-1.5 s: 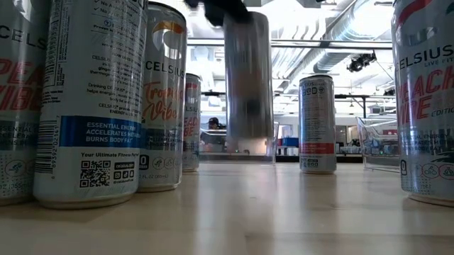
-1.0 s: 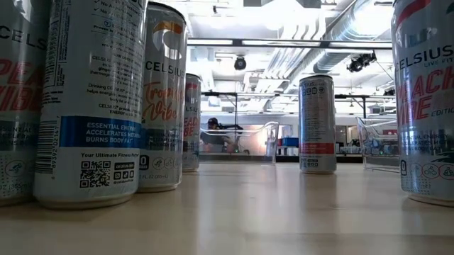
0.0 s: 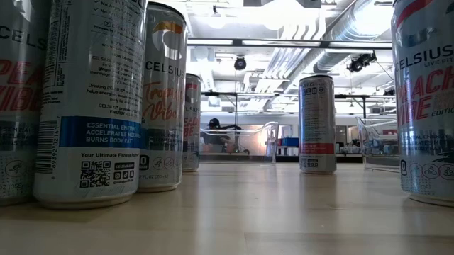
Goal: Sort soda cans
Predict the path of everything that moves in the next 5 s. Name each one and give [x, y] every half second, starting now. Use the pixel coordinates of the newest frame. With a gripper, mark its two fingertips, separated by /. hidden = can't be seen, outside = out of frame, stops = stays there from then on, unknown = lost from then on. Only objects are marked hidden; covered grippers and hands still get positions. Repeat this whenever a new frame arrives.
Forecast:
robot's left gripper: [84, 42]/[67, 31] [76, 57]/[57, 47] [66, 58]/[44, 44] [63, 60]/[39, 42] [108, 0]/outside outside outside outside [184, 4]/outside stops
robot's right gripper: outside outside outside outside outside outside outside outside/[352, 19] outside/[392, 24] outside/[391, 36] outside/[381, 6]

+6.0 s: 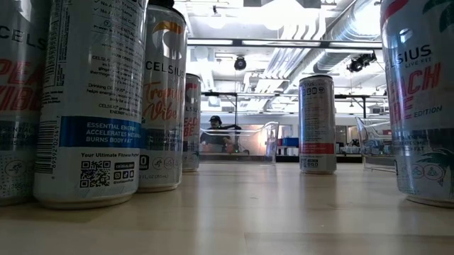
Peach Vibe Celsius can: [423, 98] [424, 98] [425, 98] [426, 98] [406, 73] [342, 31] [275, 6] [239, 5] [248, 15] [246, 12] [252, 12]
robot's left gripper: [183, 9]/outside [183, 9]/outside [183, 9]/outside [182, 10]/outside [183, 9]/outside outside outside outside [266, 14]/[270, 12] [255, 3]/[263, 8] outside/[261, 8]
robot's right gripper: outside/[395, 37] outside/[382, 14] outside/[389, 7] outside/[417, 56] [445, 35]/[413, 62] outside outside outside outside outside outside

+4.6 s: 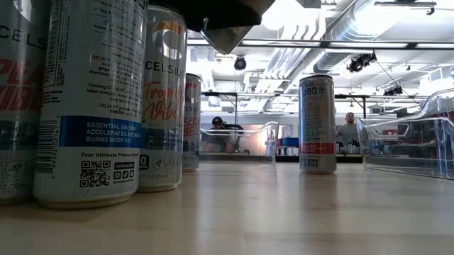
Peach Vibe Celsius can: [245, 11] [254, 13] [337, 13] [418, 34] [448, 75] hidden hidden hidden hidden hidden hidden
robot's left gripper: outside/[262, 6] [246, 2]/[259, 13] [215, 5]/[225, 5] [198, 16]/[207, 13] [199, 14]/[208, 10] [199, 14]/[208, 10] [199, 14]/[208, 10] [204, 8]/outside [210, 7]/outside [244, 24]/[255, 12] [269, 61]/[286, 61]
robot's right gripper: outside outside outside outside/[446, 15] outside outside outside outside [365, 7]/[365, 38] [356, 80]/[355, 88] [337, 100]/[335, 99]

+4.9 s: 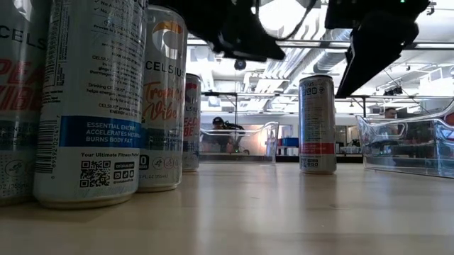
Peach Vibe Celsius can: [317, 125] [307, 124] [307, 124] [307, 124] [306, 123] [306, 123] [305, 123] [316, 117] [377, 91] [437, 65] [448, 91]
robot's left gripper: [268, 51]/[285, 49] [265, 60]/[282, 61] [267, 70]/[282, 72] [270, 81]/[287, 87] [260, 70]/[276, 78] [250, 60]/[268, 66] [212, 35]/[226, 39] [158, 23]/[173, 20] [150, 32]/[163, 30] [150, 29]/[163, 26] [149, 29]/[163, 26]
robot's right gripper: [340, 97]/[337, 97] [334, 92]/[327, 99] [368, 87]/[360, 94] [324, 91]/[325, 97] [341, 74]/[335, 94] [301, 26]/[294, 41] [305, 77]/[294, 87] [301, 83]/[293, 93] [388, 5]/[379, 21] [436, 49]/[430, 58] outside

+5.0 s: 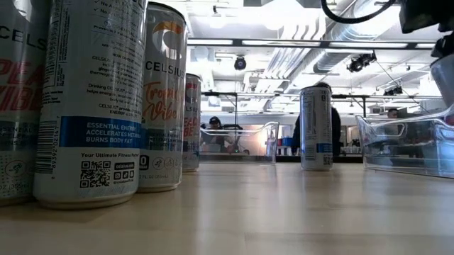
Peach Vibe Celsius can: [183, 123] [183, 123] [183, 123] [183, 123] [183, 123] [183, 123] [187, 119] [219, 105] [265, 116] stops
robot's left gripper: [149, 29]/[163, 26] [151, 25]/[164, 21] [155, 25]/[166, 18] [162, 24]/[167, 12] [176, 47]/[178, 32] [190, 75]/[193, 70] [188, 84]/[192, 81] [232, 53]/[234, 41] [279, 67]/[285, 57] [281, 55]/[284, 30] [233, 21]/outside
robot's right gripper: outside outside [366, 5]/[360, 35] outside/[274, 30] outside/[275, 30] [286, 10]/[287, 39] [286, 10]/[287, 38] outside outside outside/[320, 11] [269, 25]/[276, 46]

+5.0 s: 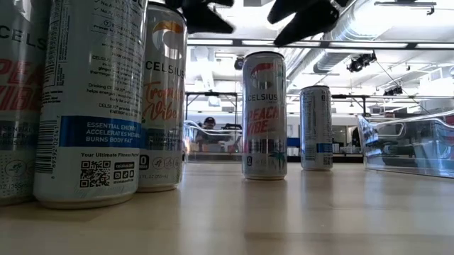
Peach Vibe Celsius can: [265, 116] [264, 116] [263, 112] [273, 86] [323, 36] [368, 65] [413, 94] [442, 113] [447, 116] stops
robot's left gripper: [233, 21]/outside [195, 47]/[199, 29] [195, 48]/[200, 30] [196, 46]/[200, 28] [199, 41]/[203, 22] [200, 40]/[204, 21] [200, 40]/[204, 22] [200, 40]/[204, 22] [200, 40]/[204, 22] [209, 22]/[212, 0] [213, 11]/outside
robot's right gripper: [269, 25]/[276, 46] [252, 76]/[263, 87] [251, 82]/[261, 90] [259, 36]/[267, 48] [324, 1]/[327, 15] [374, 12]/[379, 23] [405, 67]/[415, 70] [432, 95]/[441, 94] [440, 94]/[448, 93] [443, 99]/[452, 97] [443, 100]/[453, 98]

